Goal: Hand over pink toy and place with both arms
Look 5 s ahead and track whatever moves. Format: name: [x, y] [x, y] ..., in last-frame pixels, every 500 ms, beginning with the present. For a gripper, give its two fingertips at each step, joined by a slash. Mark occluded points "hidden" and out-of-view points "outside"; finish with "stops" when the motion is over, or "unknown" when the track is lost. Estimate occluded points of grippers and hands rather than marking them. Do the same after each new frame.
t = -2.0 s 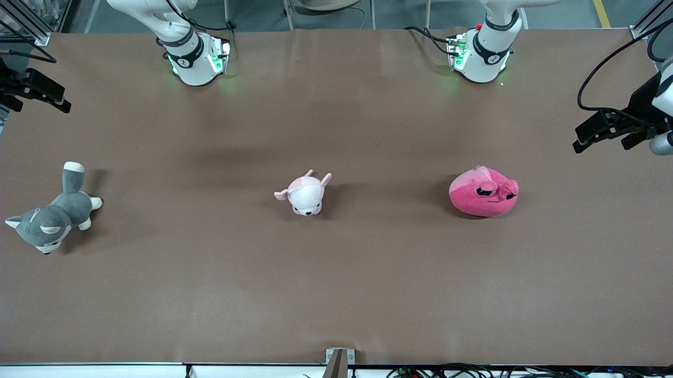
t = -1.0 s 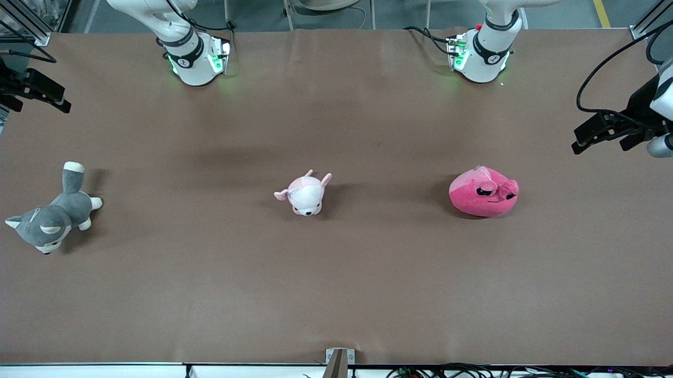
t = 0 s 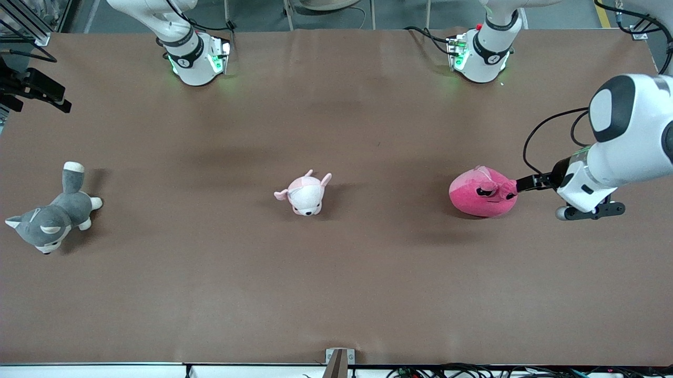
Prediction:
bright pink round plush toy: [484, 192] [484, 192] [484, 192] [485, 192] [481, 194] [463, 186] [399, 155] [338, 137] [315, 148] stops
robot's left gripper: [519, 188]/[552, 185] [506, 196]/[536, 192] [502, 192]/[528, 188] [506, 190]/[514, 189] [504, 193]/[509, 191] [480, 172]/[486, 170] [416, 136]/[421, 135] [347, 115]/[353, 115] [325, 127]/[331, 126] stops
robot's right gripper: [23, 108]/[68, 109] [23, 108]/[68, 109] [25, 118]/[69, 119] [44, 145]/[85, 147] [48, 152]/[87, 157] [101, 140]/[133, 159] [185, 118]/[205, 147] [249, 101]/[263, 133] [279, 91]/[291, 124] [280, 94]/[289, 127] [283, 99]/[289, 132]

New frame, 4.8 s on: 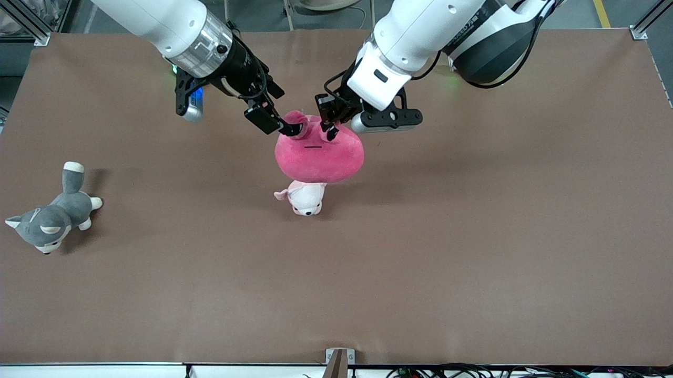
bright pink round plush toy: [320, 149] [319, 149] [319, 149] [314, 150] [288, 160] [235, 185] [214, 190] [197, 194] [192, 197] stops
robot's left gripper: [324, 126]/[329, 126] [324, 126]/[329, 126] [324, 126]/[329, 126] [323, 126]/[330, 126] [314, 125]/[341, 124] [362, 143]/[401, 138] [449, 160]/[490, 153] [519, 156]/[562, 149] [558, 141]/[600, 135] [558, 134]/[600, 129] [560, 132]/[602, 128]
robot's right gripper: [282, 97]/[289, 130] [285, 102]/[291, 135] [298, 120]/[302, 139] [300, 128]/[301, 132] [286, 131]/[287, 135] [217, 169]/[218, 173] [187, 177]/[188, 180] [182, 179]/[185, 185] [160, 180]/[176, 198] [101, 192]/[134, 196] [55, 190]/[95, 189]

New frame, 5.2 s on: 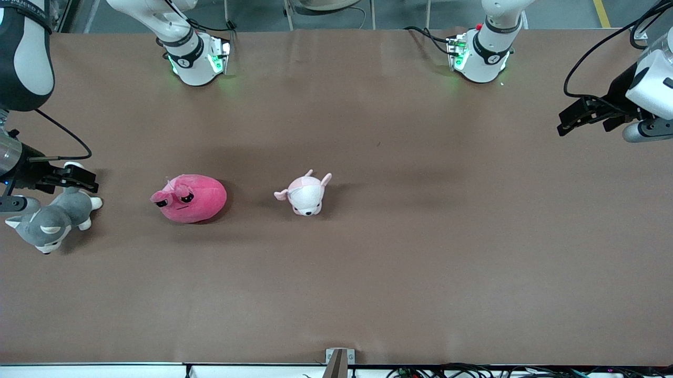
robot's left gripper: [561, 132]/[603, 128] [565, 134]/[607, 130] [579, 143]/[620, 138] [579, 143]/[621, 138] [580, 142]/[622, 138] [582, 142]/[624, 138] [591, 143]/[633, 137] stops
robot's right gripper: [54, 190]/[94, 189] [55, 175]/[95, 175] [40, 149]/[83, 148] [24, 124]/[69, 123] [20, 112]/[66, 111] stops

